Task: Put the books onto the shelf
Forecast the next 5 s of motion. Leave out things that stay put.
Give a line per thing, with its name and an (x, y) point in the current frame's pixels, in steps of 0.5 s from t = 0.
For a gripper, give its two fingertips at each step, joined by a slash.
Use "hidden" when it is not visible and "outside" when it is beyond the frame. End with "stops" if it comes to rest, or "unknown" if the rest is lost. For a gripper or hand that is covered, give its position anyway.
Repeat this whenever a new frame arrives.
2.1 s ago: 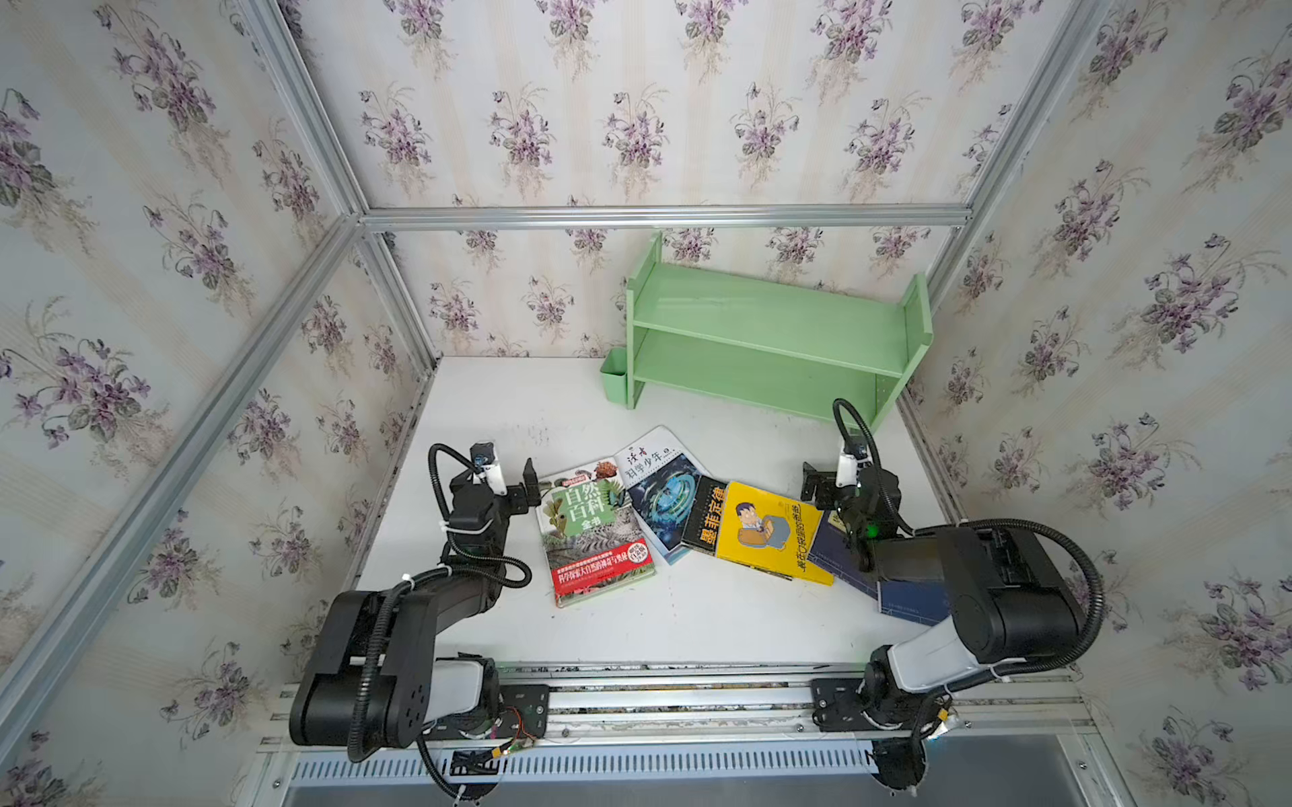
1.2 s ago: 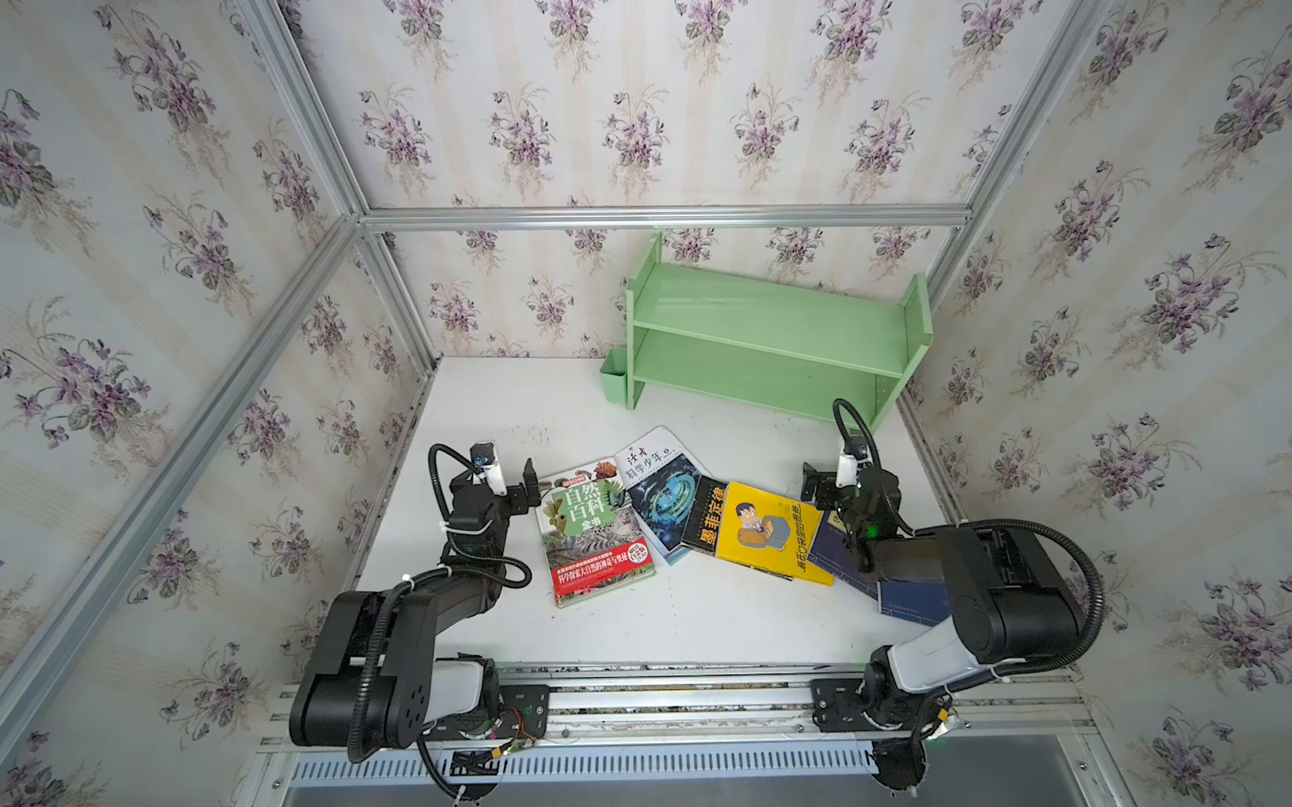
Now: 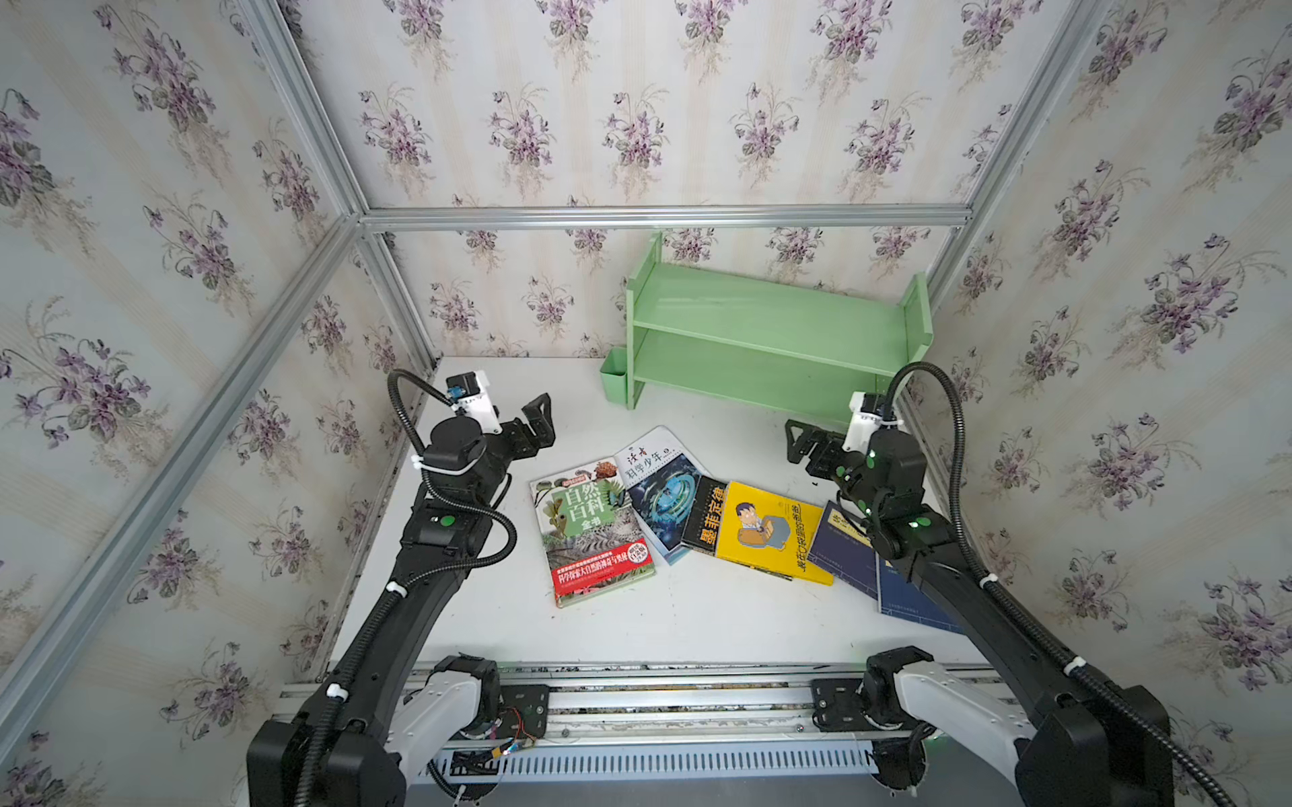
green book with red band: (591, 529) (591, 529) (591, 529) (591, 529) (591, 529) (591, 529) (594, 521) (597, 510) (601, 494) (611, 482) (610, 488)
robot's left gripper: (499, 409)/(548, 398) (587, 419)/(624, 403) (607, 421)/(640, 406) (586, 456)/(625, 435) (529, 533)/(569, 504) (543, 554)/(578, 522) (556, 541)/(585, 509) (561, 530)/(584, 496) (557, 503)/(571, 466) (566, 481)/(567, 445) (569, 507)/(584, 469)
robot's right gripper: (786, 423)/(828, 435) (715, 425)/(746, 441) (700, 410)/(720, 416) (684, 406)/(716, 418) (654, 465)/(689, 476) (621, 496)/(654, 503) (608, 494)/(637, 501) (608, 491)/(634, 497) (610, 485)/(633, 494) (617, 476)/(634, 492) (637, 480)/(648, 494)

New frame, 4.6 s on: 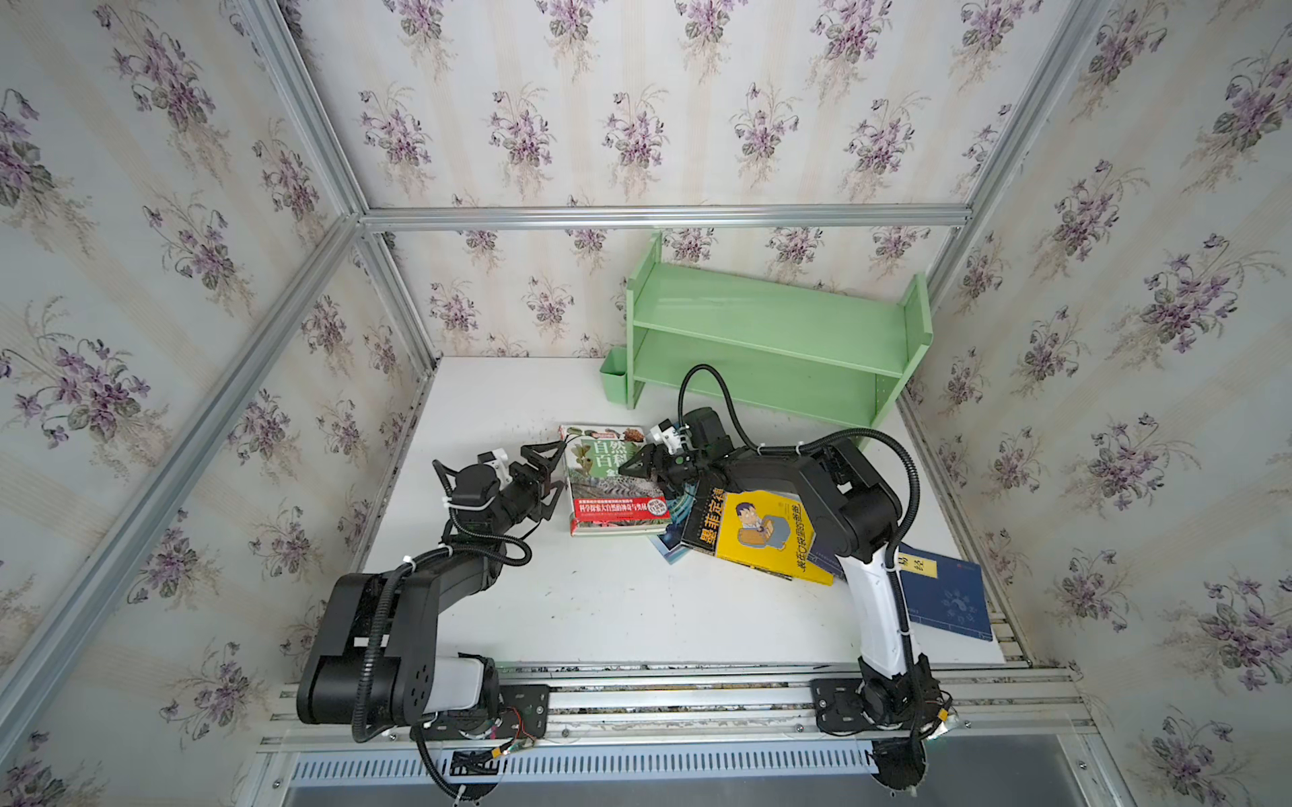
green book with red band: (614, 480) (609, 489) (604, 499) (608, 498) (613, 491) (612, 488) (648, 473) (673, 437) (678, 403) (673, 397) (669, 397)
robot's left gripper: (566, 482)/(567, 446) (568, 514)/(585, 476) (550, 529)/(578, 493) (570, 522)/(597, 488) (573, 520)/(599, 486) (576, 519)/(599, 484) (566, 479)/(587, 449) (569, 450)/(591, 431) (580, 428)/(598, 412) (612, 398)/(618, 385) (635, 381)/(635, 374)
robot's right gripper: (619, 476)/(635, 492) (637, 480)/(648, 494) (637, 482)/(655, 494) (621, 487)/(638, 500) (627, 486)/(637, 495) (617, 491)/(624, 496) (649, 485)/(659, 491) (692, 430)/(700, 437) (691, 409)/(696, 418) (687, 401)/(688, 410) (682, 406)/(683, 415)

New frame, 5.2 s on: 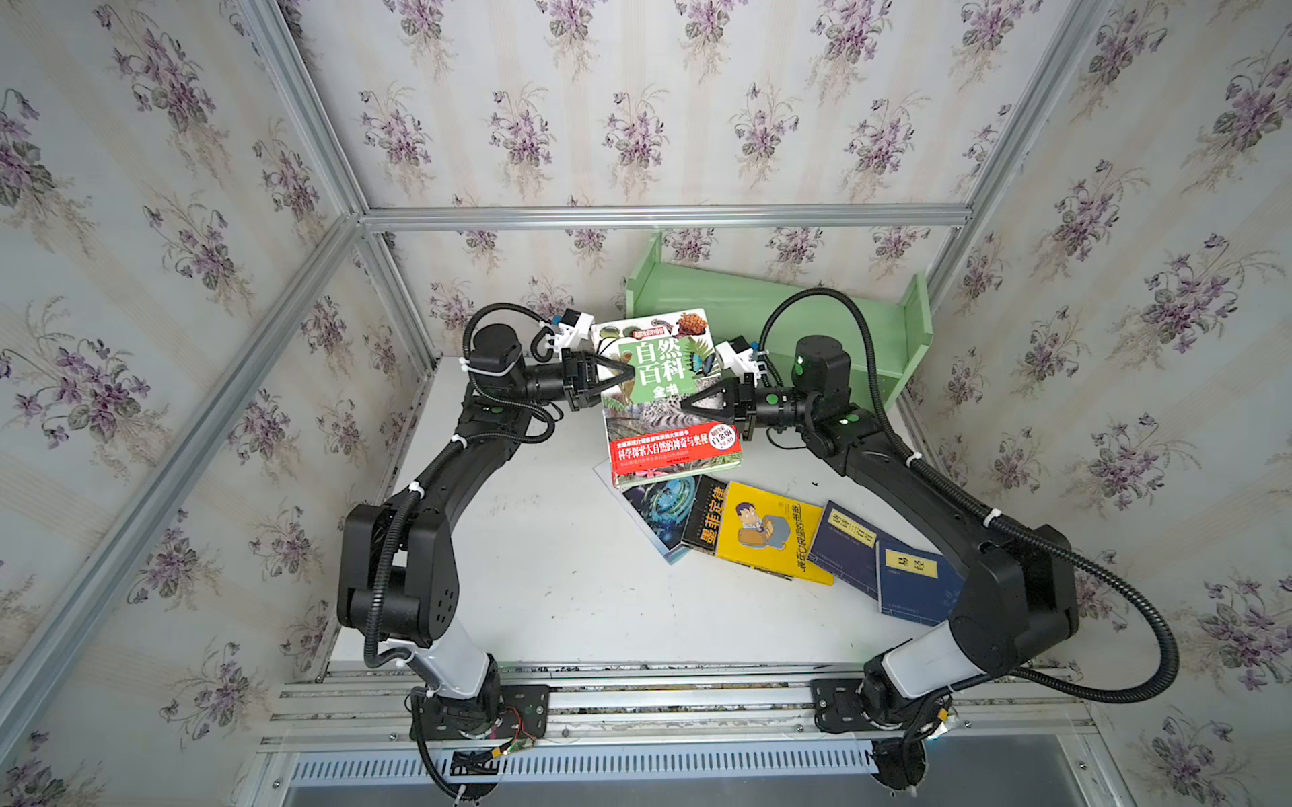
green book with red band: (668, 397) (658, 416) (668, 408) (684, 392) (695, 380) (700, 377) (698, 375) (697, 372) stops
robot's left gripper: (634, 380)/(634, 374) (624, 404)/(623, 394) (632, 410)/(633, 399) (664, 392)/(666, 381) (671, 382)/(673, 371) (672, 379)/(674, 368) (672, 392)/(676, 366) (655, 412)/(665, 374) (669, 396)/(676, 364) stops
robot's right gripper: (681, 404)/(682, 413) (699, 399)/(705, 420) (726, 431)/(731, 455) (732, 432)/(737, 456) (722, 424)/(728, 449) (719, 410)/(722, 428) (733, 404)/(732, 414) (733, 405)/(732, 414) (734, 399)/(733, 408) (734, 391)/(732, 400) (733, 388)/(731, 400)

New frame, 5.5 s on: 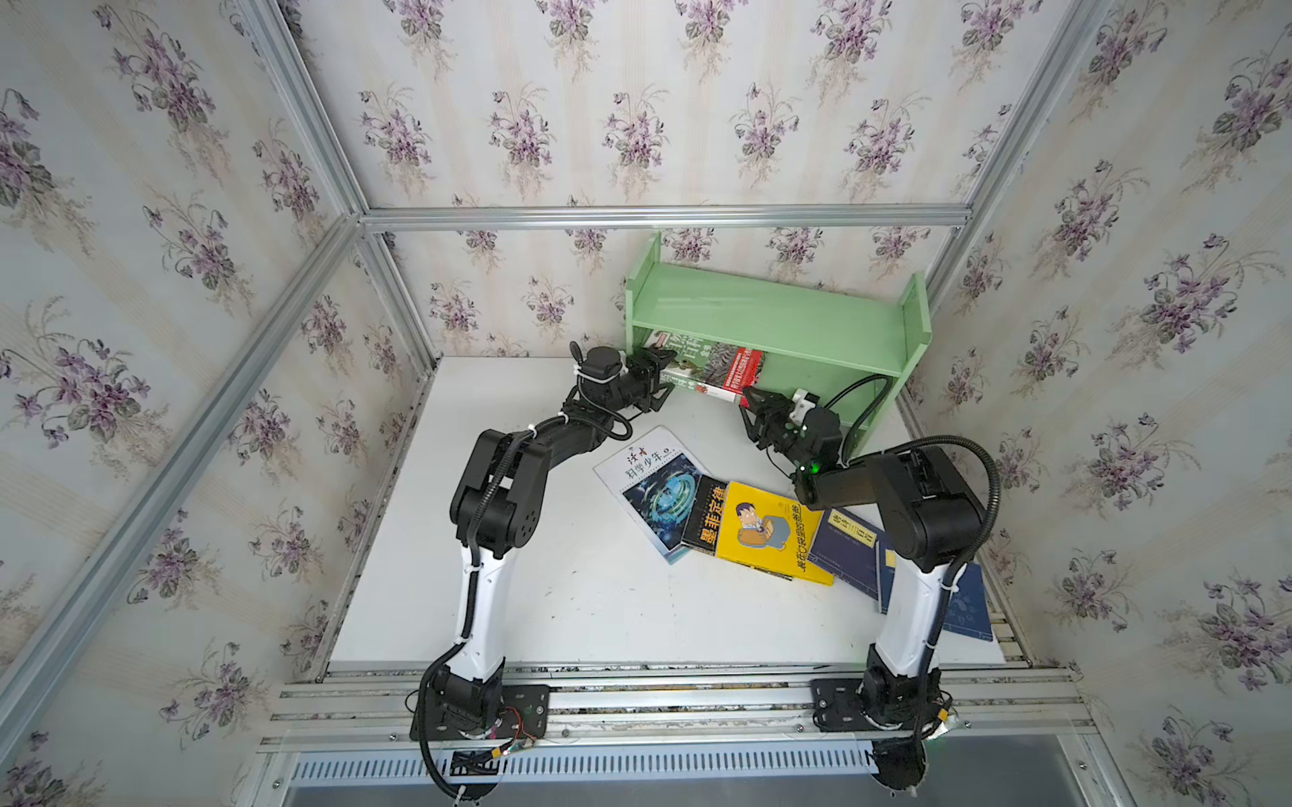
robot's left gripper: (675, 383)/(678, 354) (677, 386)/(679, 357) (678, 394)/(681, 364) (668, 405)/(671, 375) (665, 404)/(668, 374) (665, 402)/(668, 372) (669, 395)/(671, 365) (668, 402)/(671, 372) stops
robot's right gripper: (745, 388)/(741, 403) (743, 389)/(741, 401) (750, 386)/(748, 395) (758, 390)/(756, 399) (755, 389)/(753, 398) (761, 391)/(758, 407) (766, 399)/(764, 419) (755, 389)/(754, 408) stops

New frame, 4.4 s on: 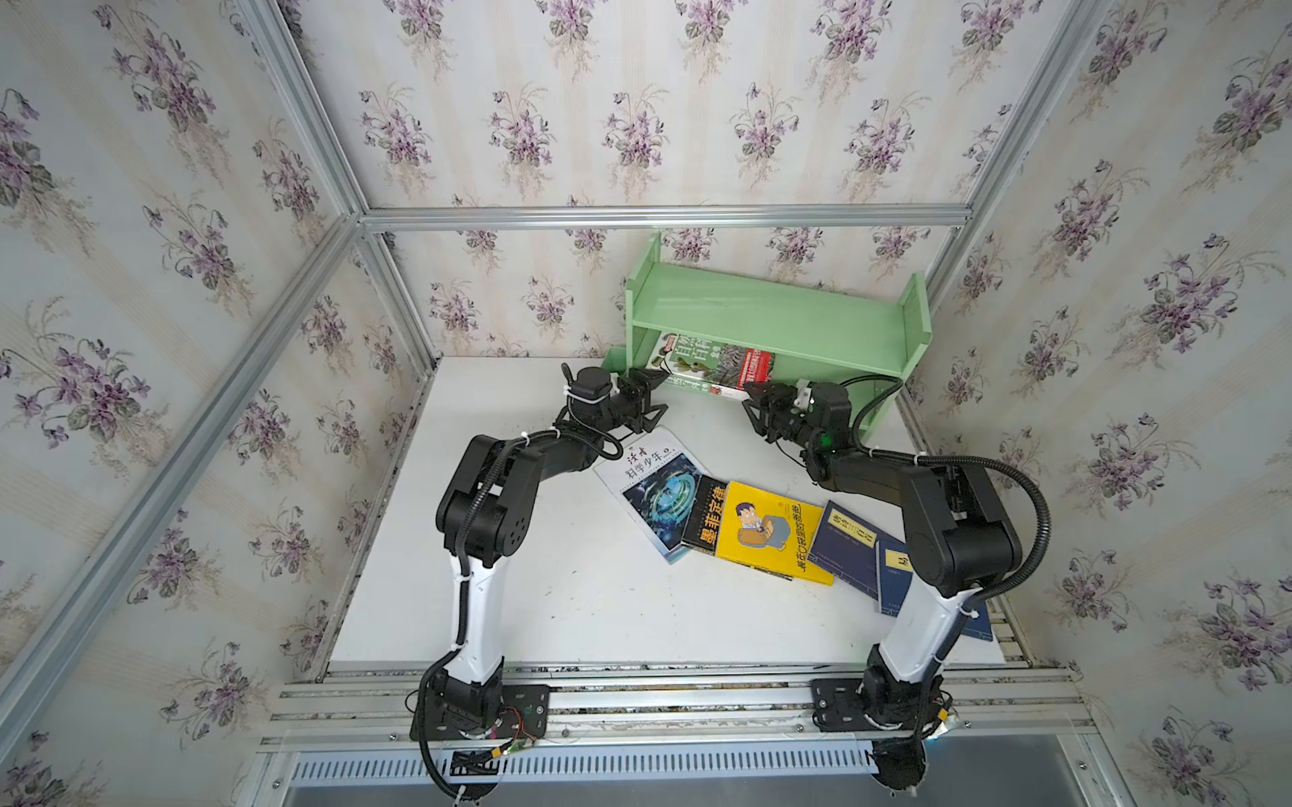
yellow book: (773, 533) (773, 533) (773, 533) (773, 533) (773, 533) (773, 533) (770, 526) (766, 515) (754, 491) stops
robot's left gripper: (668, 405)/(669, 375) (665, 410)/(667, 379) (658, 432)/(662, 400) (668, 448)/(688, 422) (700, 495)/(732, 482) (712, 501)/(745, 495) (710, 514)/(744, 509) (700, 514)/(736, 507) (678, 505)/(712, 494) (675, 499)/(708, 484) (689, 491)/(718, 470)
robot's right gripper: (746, 384)/(745, 401) (750, 382)/(749, 399) (756, 398)/(761, 420) (791, 450)/(807, 479) (838, 482)/(859, 517) (832, 537)/(853, 574) (817, 553)/(835, 590) (791, 543)/(807, 568) (766, 520)/(782, 539) (742, 500)/(766, 519) (756, 474)/(785, 492)

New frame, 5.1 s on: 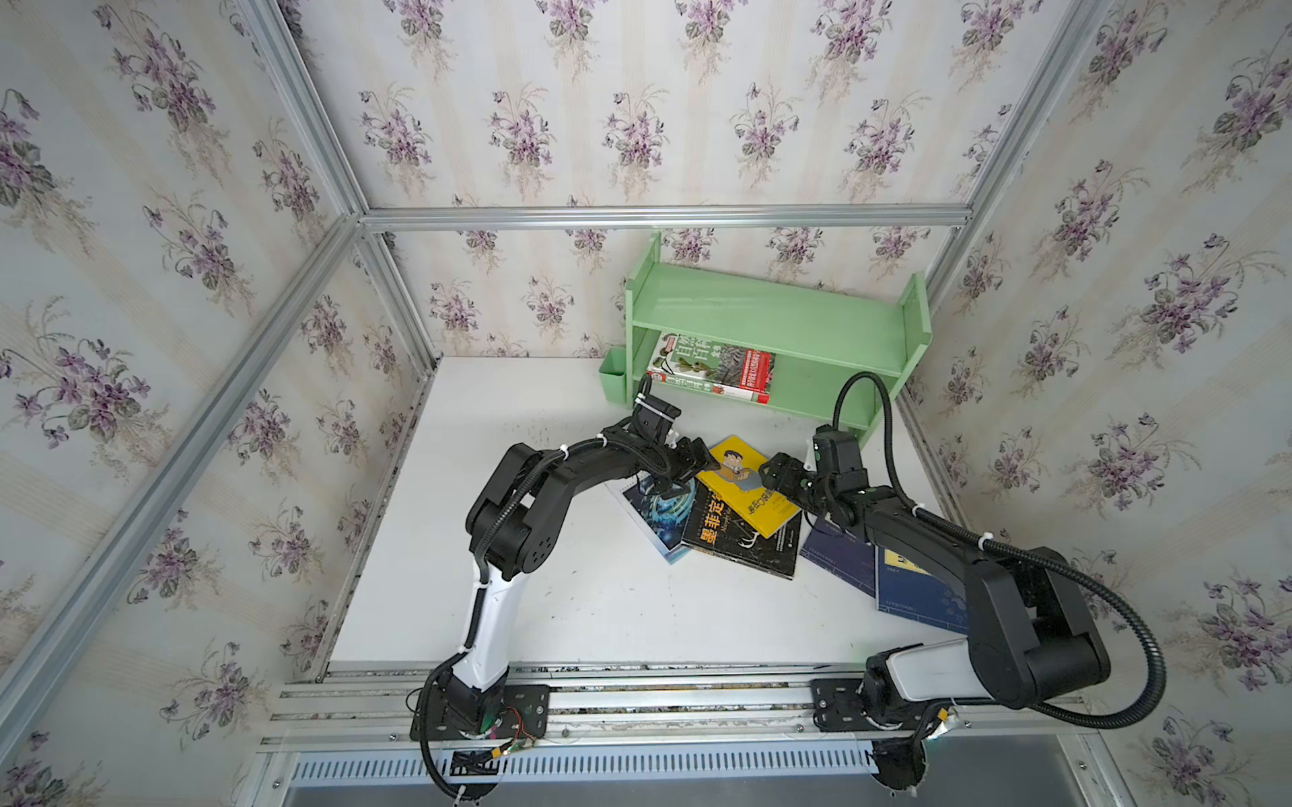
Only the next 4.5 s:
yellow book: (751, 484) (751, 484) (749, 483) (750, 484) (751, 484) (757, 484) (759, 482) (743, 470) (736, 469) (728, 468)
robot's left gripper: (691, 489)/(719, 467) (695, 480)/(720, 458) (696, 475)/(721, 453) (698, 474)/(723, 452) (698, 476)/(722, 454) (704, 470)/(720, 455) (707, 453)/(711, 449) (698, 442)/(701, 438) stops
robot's right gripper: (760, 469)/(789, 486) (771, 453)/(795, 469) (761, 465)/(783, 476) (740, 471)/(761, 480) (716, 470)/(735, 477) (731, 466)/(752, 475) (734, 463)/(754, 473) (757, 452)/(780, 470) (765, 475)/(773, 508) (747, 484)/(744, 515)

